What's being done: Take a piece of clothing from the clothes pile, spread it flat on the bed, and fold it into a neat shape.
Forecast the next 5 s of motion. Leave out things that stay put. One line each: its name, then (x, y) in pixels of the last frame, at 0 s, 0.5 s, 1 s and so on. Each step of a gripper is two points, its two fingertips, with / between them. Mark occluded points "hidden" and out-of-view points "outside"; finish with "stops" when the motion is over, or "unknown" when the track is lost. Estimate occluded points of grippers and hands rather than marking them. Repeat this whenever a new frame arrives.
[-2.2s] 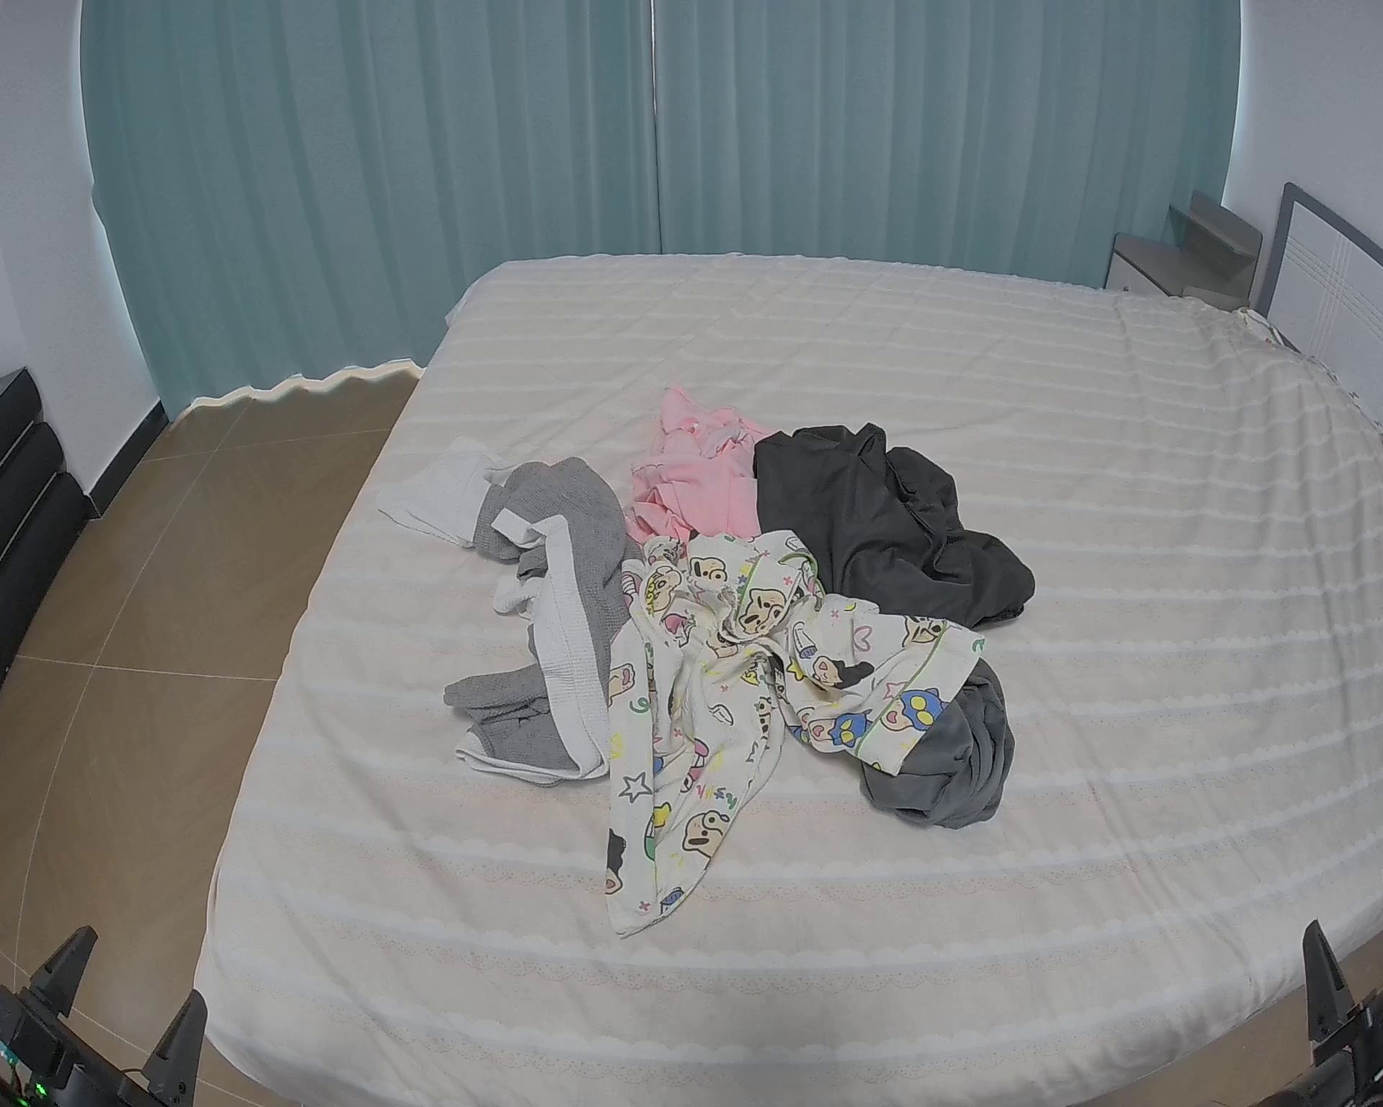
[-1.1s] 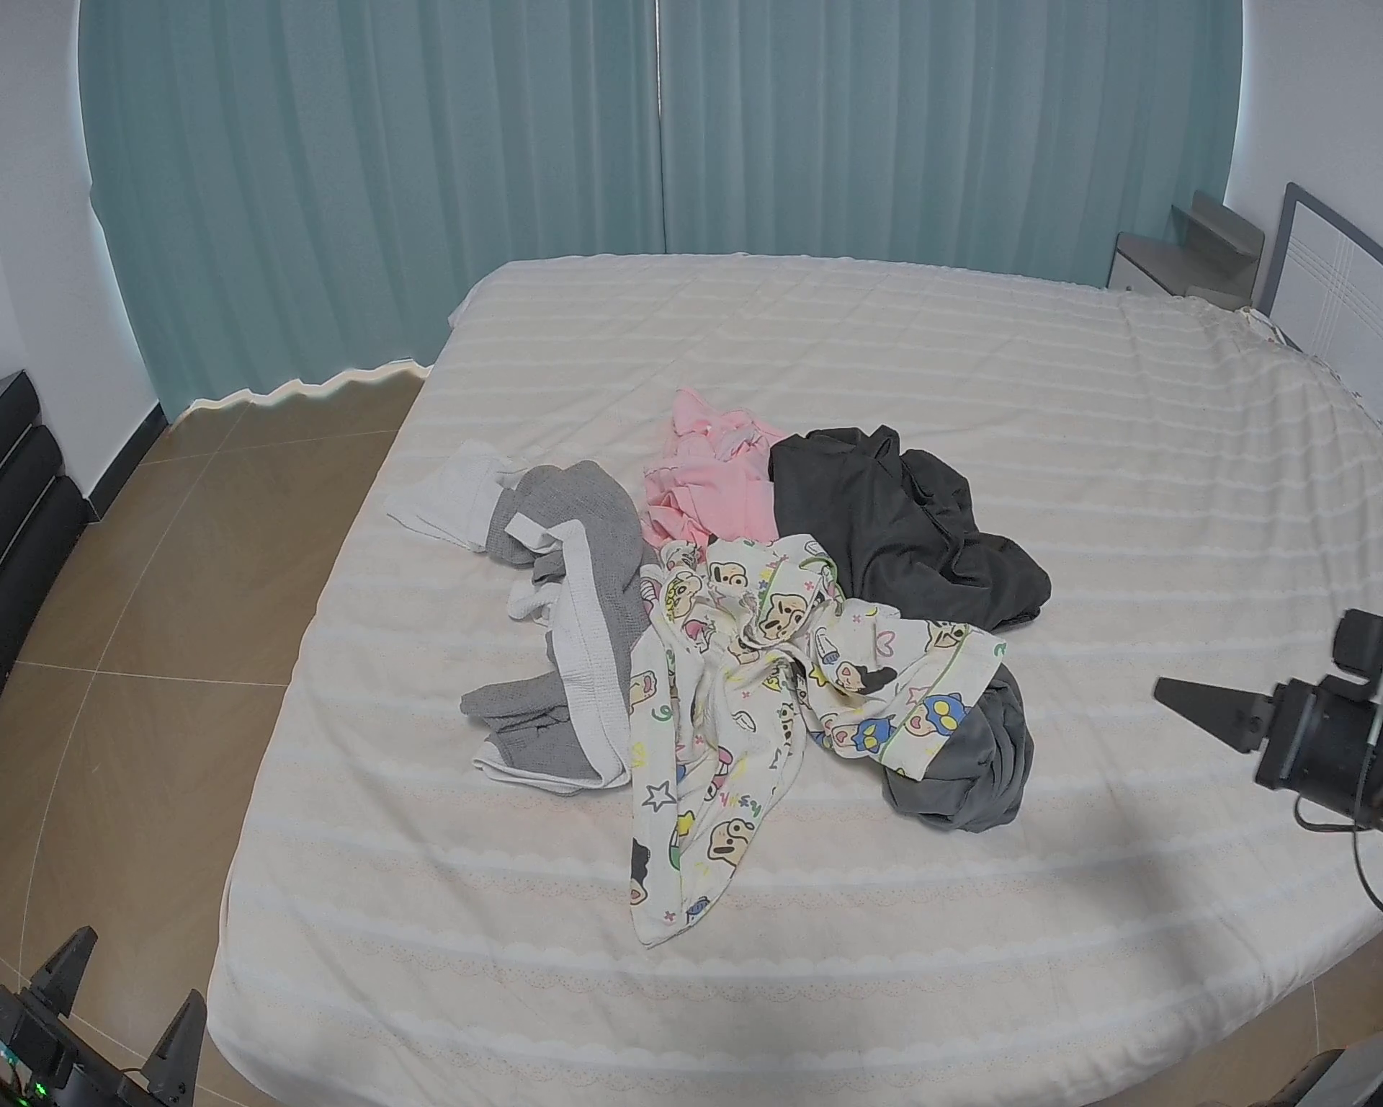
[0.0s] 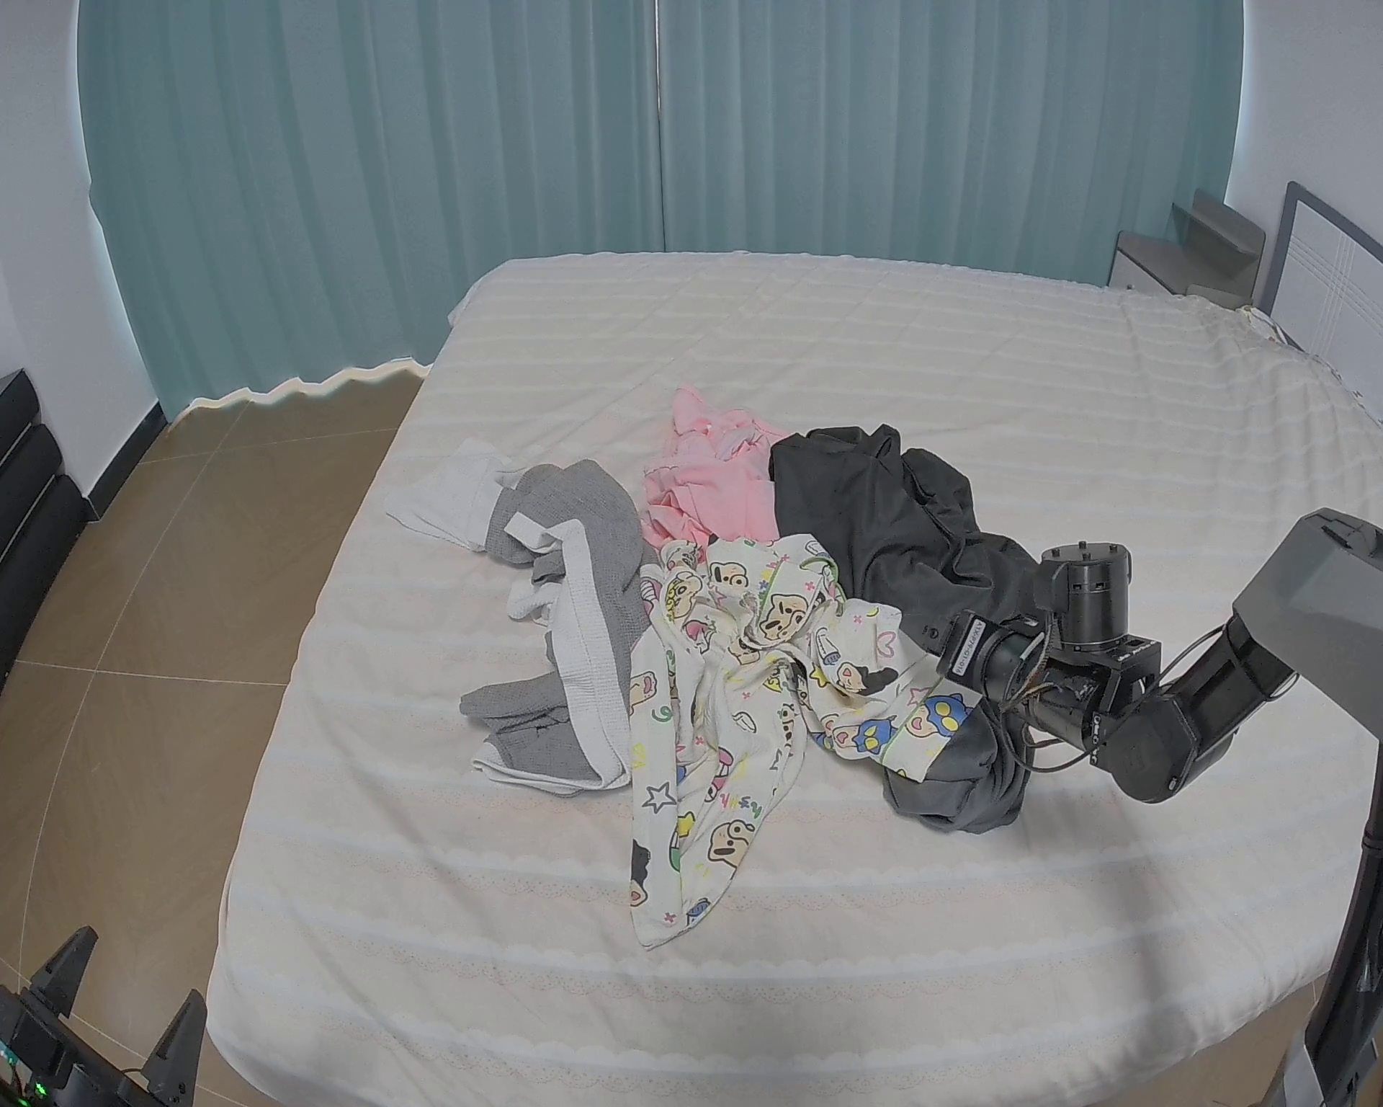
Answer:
white cartoon-print pajama shirt: (767, 696) (765, 696) (769, 691) (787, 668) (838, 613) (897, 526) (885, 506) (876, 487) (877, 469) (892, 456) (919, 448)
robot's left gripper: (91, 937)/(190, 998) (91, 938)/(190, 998) (91, 938)/(190, 998) (91, 937)/(190, 998) (97, 937)/(203, 1011) (35, 871)/(122, 959) (122, 701)/(198, 845) (531, 646)/(662, 776) (712, 656)/(888, 735) (663, 611)/(829, 658) (683, 637)/(836, 682)
robot's right gripper: (906, 612)/(986, 650) (929, 639)/(933, 640) (952, 622)/(955, 623) (991, 553)/(995, 554) (1073, 329)/(1076, 333) (1053, 83)/(1056, 90) outside/(977, 3) outside outside outside outside

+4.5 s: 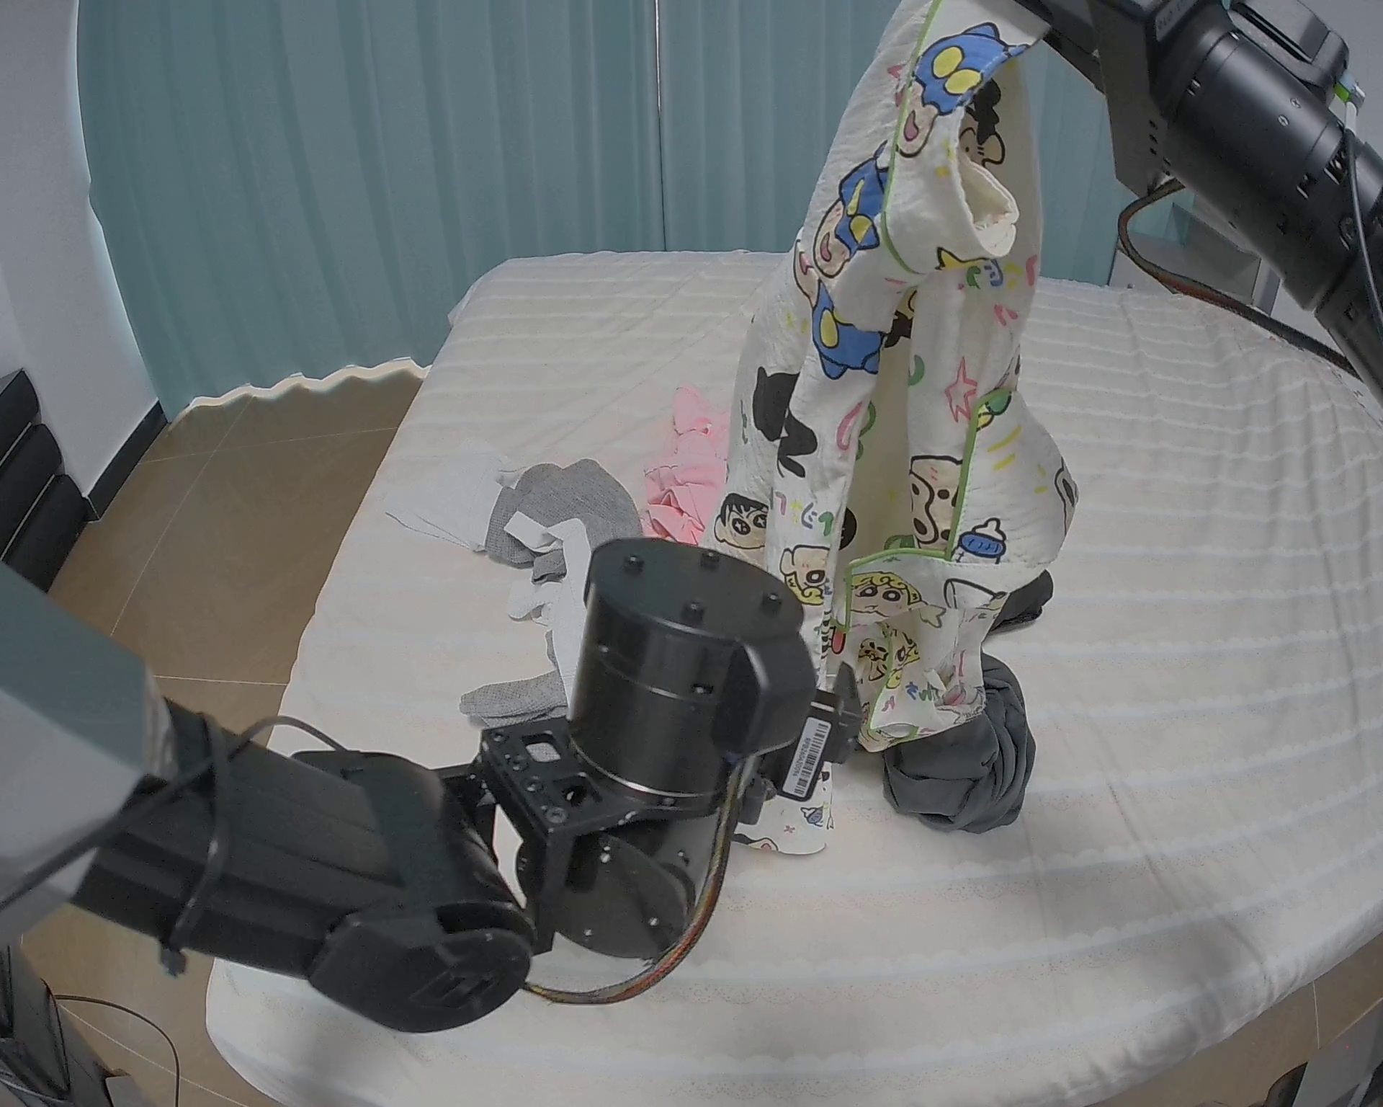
white cartoon-print pajama shirt: (892, 456) (919, 448) (946, 440) (960, 446) (964, 462) (965, 472) (959, 503) (943, 557) (840, 594) (801, 487) (801, 512)
robot's left gripper: (663, 611)/(829, 658) (683, 637)/(836, 682) (681, 649)/(829, 683) (555, 624)/(700, 659) (530, 629)/(680, 677) (624, 642)/(772, 685) (692, 738)/(698, 740) (640, 737)/(647, 739) (479, 466)/(486, 466) (323, 205)/(331, 202) (335, 353)/(342, 352)
robot's right gripper: outside outside outside outside outside outside outside (1131, 7)/(1133, 13) (1187, 163)/(1188, 169) (1287, 28)/(1288, 34) (1281, 118)/(1281, 124)

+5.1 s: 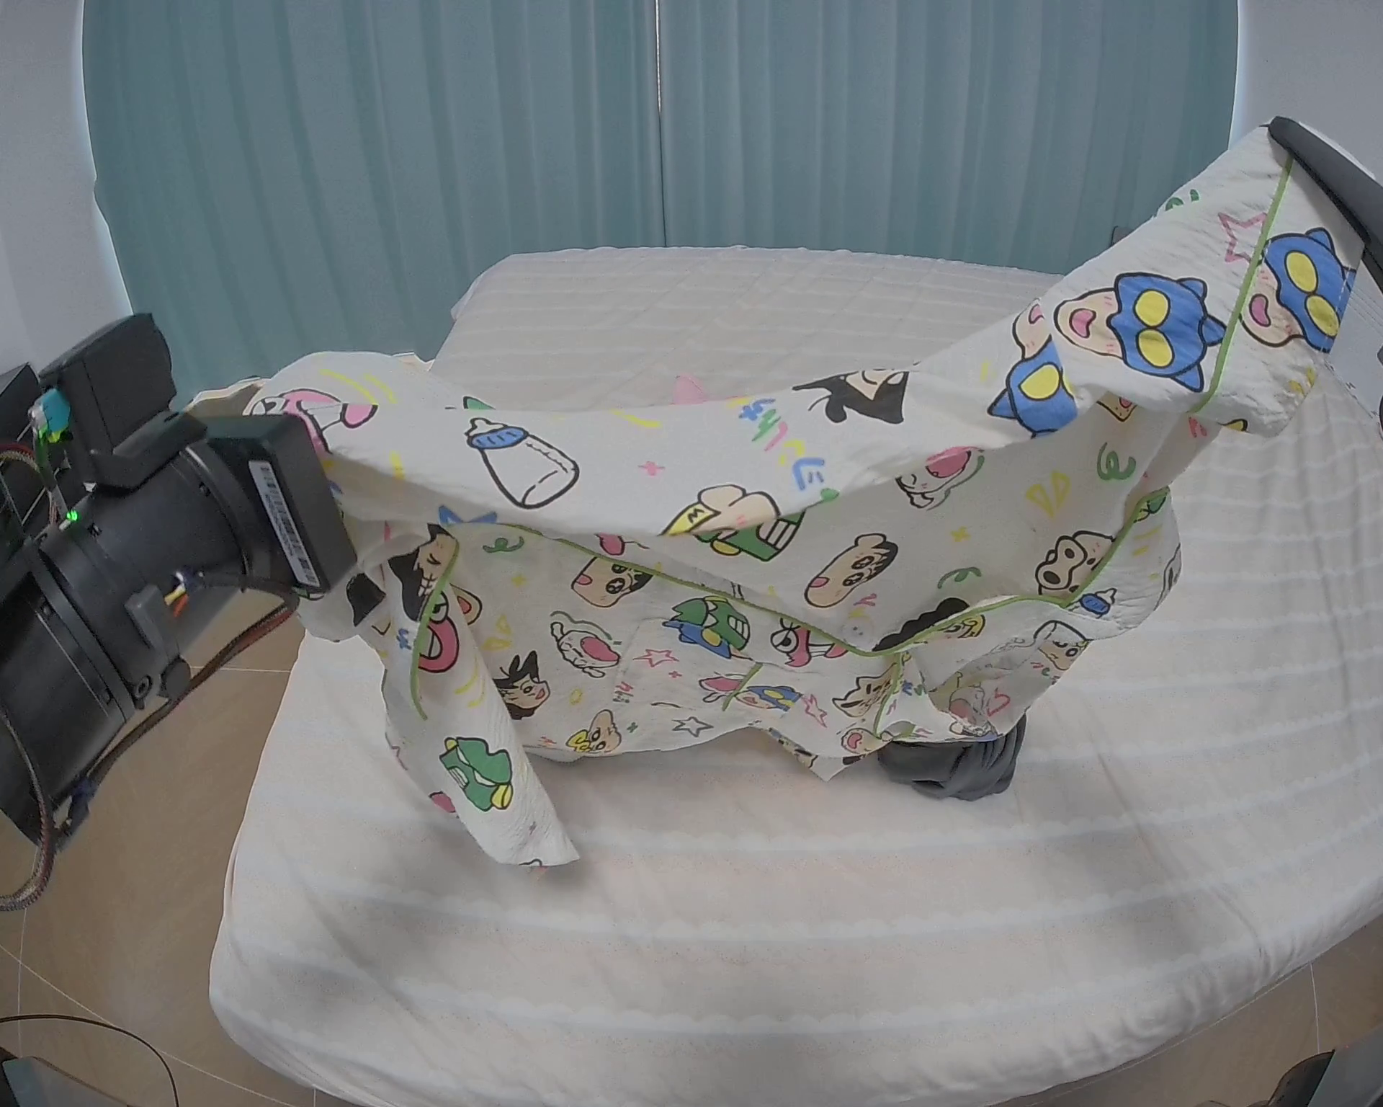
white cartoon-print pajama shirt: (802, 525) (811, 579) (809, 646) (808, 658) (801, 656) (803, 642) (807, 627) (810, 605) (826, 593) (837, 581) (829, 573)
robot's left gripper: (339, 370)/(346, 369) (335, 402)/(342, 402) (342, 394)/(349, 394) (349, 394)/(356, 395) (350, 394)/(358, 395) (349, 395)/(357, 395) (348, 395)/(356, 395) (335, 388)/(343, 388) (331, 418)/(338, 418) (324, 448)/(331, 449) (315, 496)/(322, 498)
robot's right gripper: (1286, 110)/(1287, 115) (1342, 121)/(1342, 126) (1375, 318)/(1373, 321) outside outside outside outside (1382, 174)/(1381, 178) (1357, 110)/(1356, 115) (1337, 99)/(1337, 104) (1357, 109)/(1357, 114)

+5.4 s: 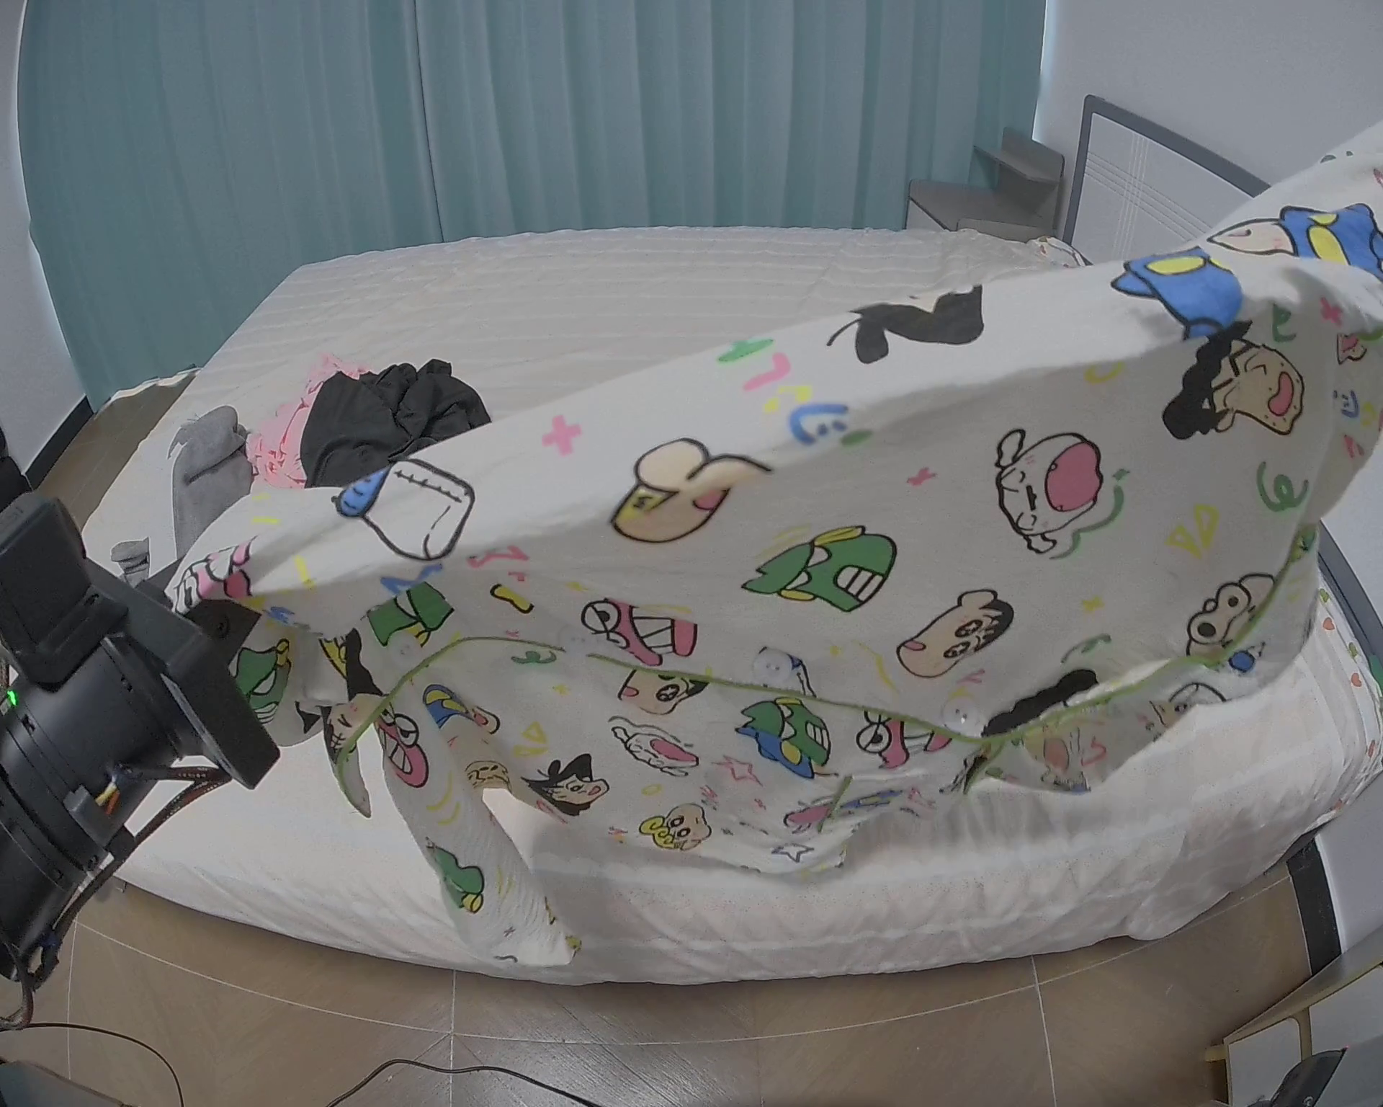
white cartoon-print pajama shirt: (819, 584) (841, 649) (861, 746) (863, 768) (842, 795) (820, 828) (803, 845) (784, 840) (764, 816) (755, 819) (746, 819)
robot's left gripper: (276, 504)/(282, 505) (245, 541)/(252, 543) (316, 722)/(323, 725) (397, 731)/(403, 733) (466, 680)/(473, 681) (521, 661)/(526, 661) (560, 696)/(565, 696) (548, 673)/(553, 671) (501, 670)/(537, 659) (422, 653)/(506, 613) (414, 658)/(498, 618)
robot's right gripper: outside outside (1362, 263)/(1362, 268) (1291, 297)/(1291, 301) (1222, 306)/(1224, 309) (1129, 355)/(1131, 357) (1055, 442)/(1057, 445) (1030, 479)/(1032, 482) (1008, 503)/(1018, 516) (1036, 486)/(1071, 555) (1037, 596)/(1073, 660)

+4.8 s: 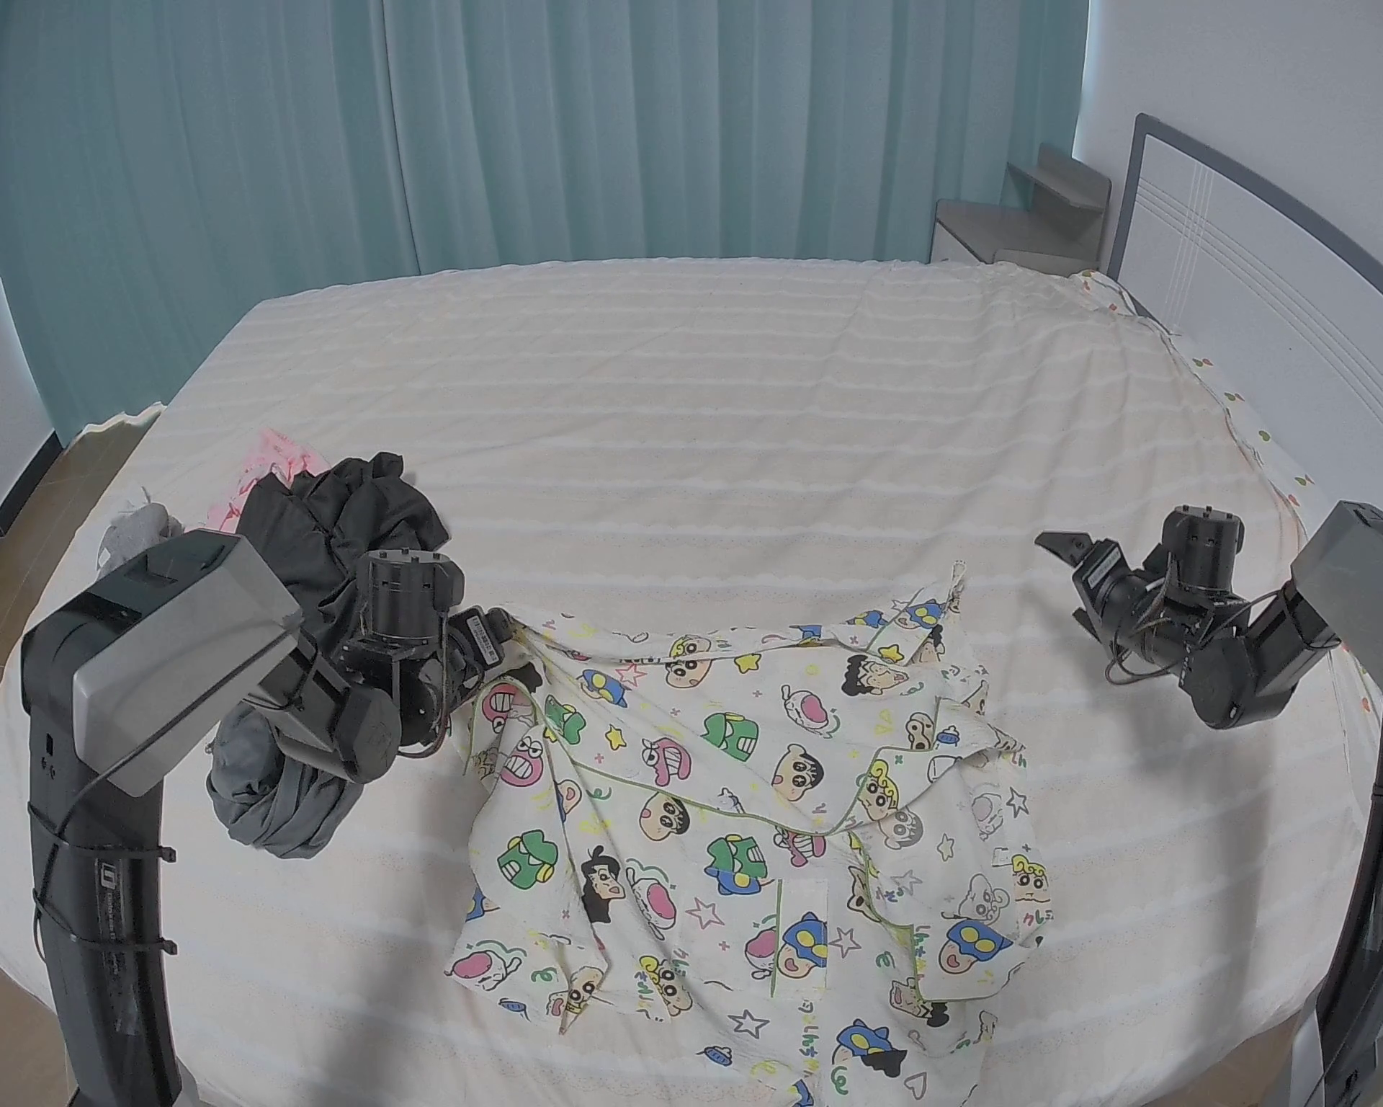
white cartoon-print pajama shirt: (746, 819) (746, 819) (746, 819) (746, 819) (746, 819) (746, 819) (753, 820) (787, 824) (822, 829) (849, 830) (858, 830)
robot's left gripper: (407, 650)/(489, 610) (417, 664)/(489, 603) (370, 696)/(419, 600) (332, 702)/(350, 582) (322, 700)/(340, 579) (323, 703)/(341, 582) (324, 706)/(342, 586) (327, 714)/(346, 596) (340, 730)/(363, 613) (422, 805)/(466, 701) (515, 904)/(613, 847)
robot's right gripper: (1041, 534)/(1077, 604) (1044, 679)/(1079, 727) (1040, 734)/(1066, 769) (981, 783)/(1017, 809) (997, 782)/(1035, 806) (976, 796)/(1015, 817) (1006, 807)/(1008, 808) (1079, 772)/(1080, 774) (1142, 729)/(1143, 731) (1181, 707)/(1182, 709) (1163, 698)/(1187, 739)

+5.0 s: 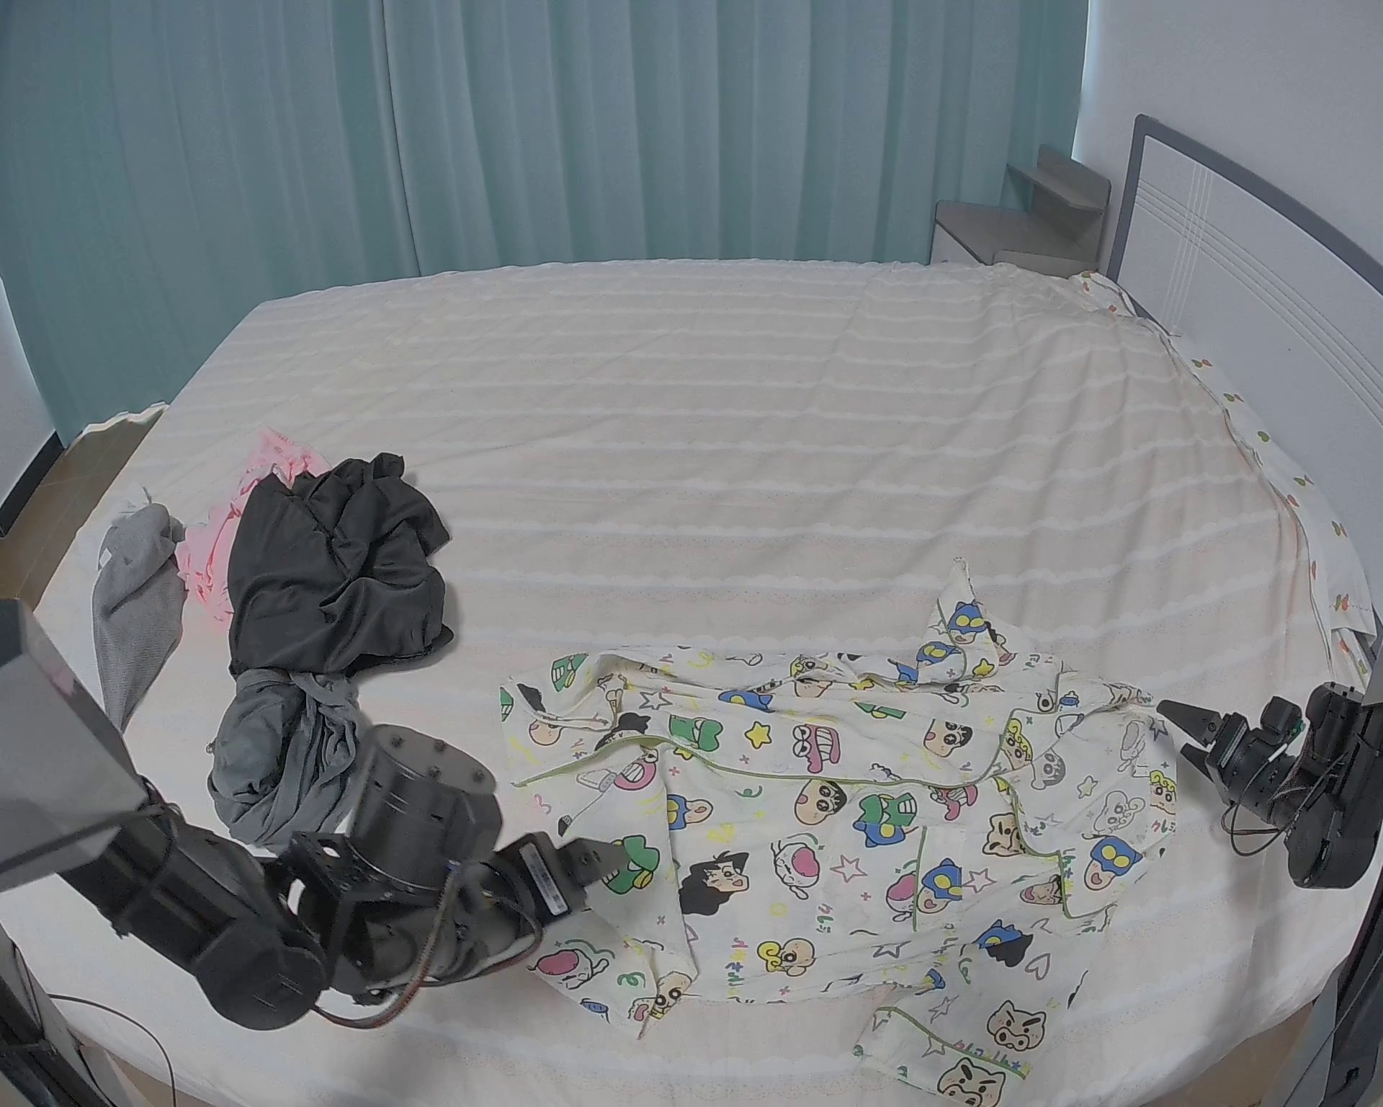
white cartoon-print pajama shirt: (858, 830) (858, 830) (858, 830) (857, 830) (854, 828) (845, 826) (835, 826) stops
robot's left gripper: (515, 904)/(613, 847) (591, 935)/(704, 894) (616, 944)/(734, 910) (642, 956)/(648, 954) (594, 931)/(599, 930) (484, 890)/(489, 889) (439, 871)/(444, 869) (423, 848)/(427, 846) (382, 845)/(479, 809) (386, 928)/(487, 897) (400, 920)/(494, 882)

